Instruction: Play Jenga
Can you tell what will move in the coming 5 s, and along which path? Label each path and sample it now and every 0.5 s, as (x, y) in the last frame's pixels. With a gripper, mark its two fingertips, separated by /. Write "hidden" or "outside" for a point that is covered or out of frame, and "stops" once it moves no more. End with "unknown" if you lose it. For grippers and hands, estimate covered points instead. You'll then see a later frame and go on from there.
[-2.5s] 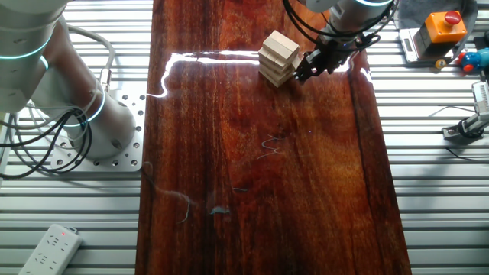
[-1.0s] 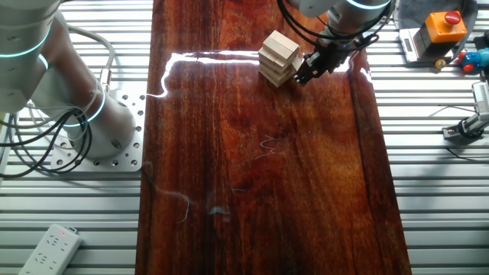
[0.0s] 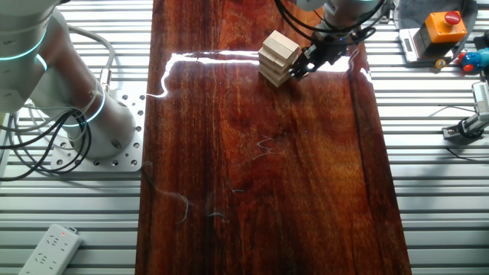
gripper: (298, 78)/(329, 64) (297, 81)/(328, 65) (293, 83)/(324, 67) (293, 81)/(323, 66) (294, 80)/(320, 67) (294, 80)/(318, 68) (291, 80)/(316, 70) (293, 80)/(312, 72) (294, 80)/(310, 73) (298, 78)/(306, 75) (298, 78)/(305, 75)

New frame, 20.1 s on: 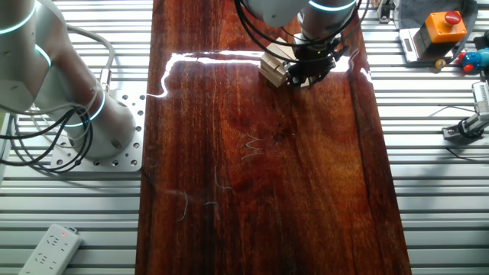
wooden Jenga block: (295, 76) (295, 76) (295, 76) (295, 76) (295, 76) (295, 77) (296, 77) (297, 79) (298, 80) (301, 83) (303, 86)
gripper: (300, 89)/(307, 87) (300, 89)/(308, 87) (301, 88)/(308, 86) (303, 88)/(310, 84) (303, 88)/(310, 85) (304, 89)/(311, 85) (304, 90)/(311, 86) (304, 90)/(311, 87) (306, 93)/(313, 89) (307, 97)/(314, 93) (310, 100)/(316, 96)

